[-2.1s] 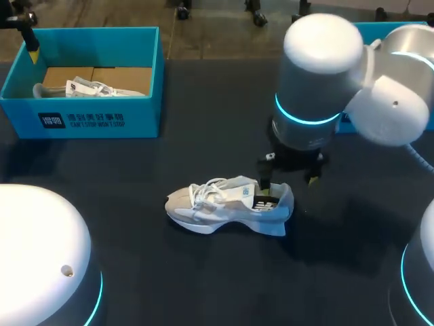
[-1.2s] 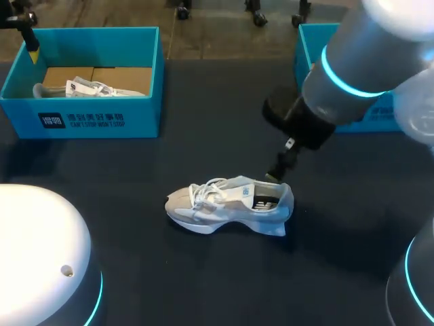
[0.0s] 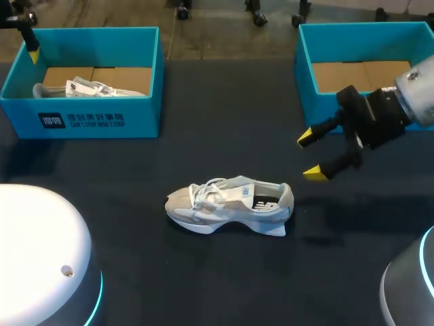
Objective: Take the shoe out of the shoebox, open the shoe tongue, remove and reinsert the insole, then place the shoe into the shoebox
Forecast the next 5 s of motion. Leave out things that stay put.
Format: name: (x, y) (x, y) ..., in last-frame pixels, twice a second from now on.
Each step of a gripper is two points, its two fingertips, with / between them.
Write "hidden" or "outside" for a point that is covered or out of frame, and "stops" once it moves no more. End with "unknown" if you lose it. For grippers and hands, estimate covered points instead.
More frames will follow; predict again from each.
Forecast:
robot's right gripper: (306, 176)/(301, 147) (316, 181)/(308, 146) (317, 182)/(310, 147) (330, 196)/(325, 162) (344, 206)/(343, 173) (342, 220)/(343, 188) (341, 225)/(340, 193) (338, 223)/(335, 191) (322, 219)/(322, 188) (308, 221)/(309, 191) (287, 225)/(289, 194)

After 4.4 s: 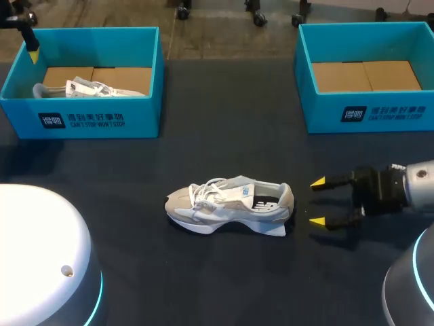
robot's left gripper: (32, 61)/outside (32, 61)/outside (32, 61)/outside (32, 61)/outside (32, 61)/outside (32, 61)/outside (32, 61)/outside (49, 49)/(12, 55) (76, 47)/(44, 62) (71, 45)/(53, 69) (69, 43)/(70, 71)
robot's right gripper: (312, 222)/(313, 191) (290, 225)/(292, 194) (275, 225)/(277, 195) (265, 227)/(266, 197) (266, 223)/(265, 197) stops

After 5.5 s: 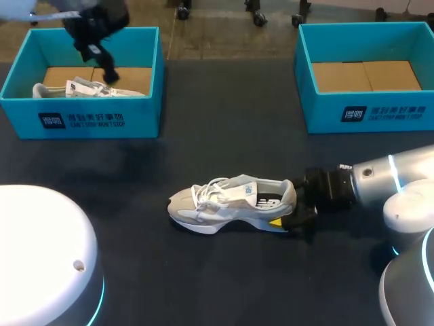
robot's left gripper: (88, 61)/(109, 85) (121, 82)/(156, 95) (161, 112)/(200, 111) (193, 147)/(231, 142) (213, 174)/(251, 172) (220, 186)/(257, 186) (226, 190)/(262, 192) (216, 195)/(251, 199) (207, 192)/(237, 197) (204, 186)/(210, 187) (183, 189)/(191, 191)

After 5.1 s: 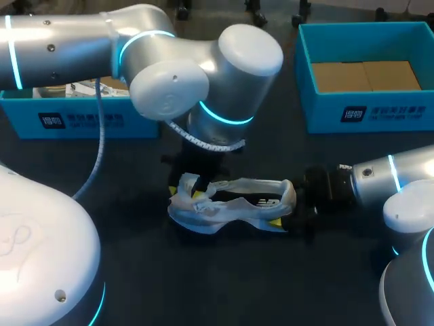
robot's left gripper: (176, 191)/(190, 193) (156, 197)/(179, 200) (170, 186)/(205, 196) (186, 170)/(217, 191) (201, 150)/(220, 180) (234, 156)/(234, 170) (253, 179)/(253, 179) (261, 194)/(261, 194) (262, 195)/(262, 195) (255, 197)/(255, 197) (257, 206)/(257, 206)

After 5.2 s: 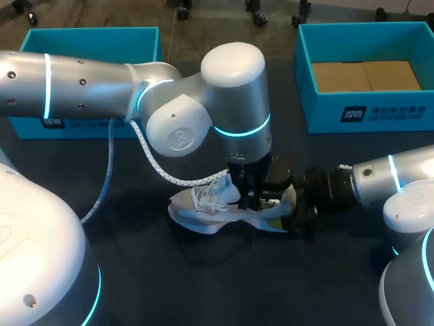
blue and black insole: (235, 206) (235, 206) (235, 206) (235, 203) (234, 199) (240, 197) (245, 195) (248, 196) (251, 199) stops
robot's left gripper: (256, 208)/(255, 210) (257, 197)/(251, 215) (253, 202)/(251, 211) (249, 201)/(249, 201) (244, 192)/(244, 192) (244, 186)/(244, 186) (255, 187)/(255, 187) (266, 184)/(264, 199) (267, 186)/(264, 206) (268, 190)/(266, 208) (271, 191)/(270, 206)

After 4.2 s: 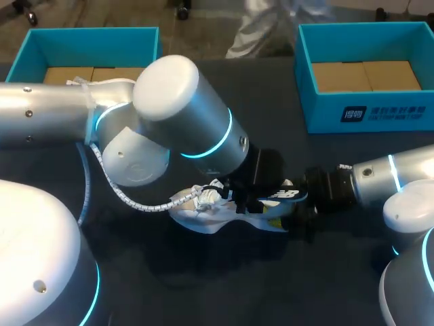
blue and black insole: (252, 200) (252, 199) (252, 199) (261, 190) (272, 177) (282, 158) (281, 138) (277, 137) (275, 137) (276, 127) (272, 119)
robot's left gripper: (267, 189)/(264, 208) (268, 191)/(267, 209) (272, 195)/(271, 201) (277, 190)/(277, 190) (288, 169)/(288, 170) (297, 149)/(297, 149) (295, 123)/(295, 123) (286, 118)/(286, 119) (280, 119)/(280, 119) (278, 98)/(278, 98) (271, 84)/(271, 84)

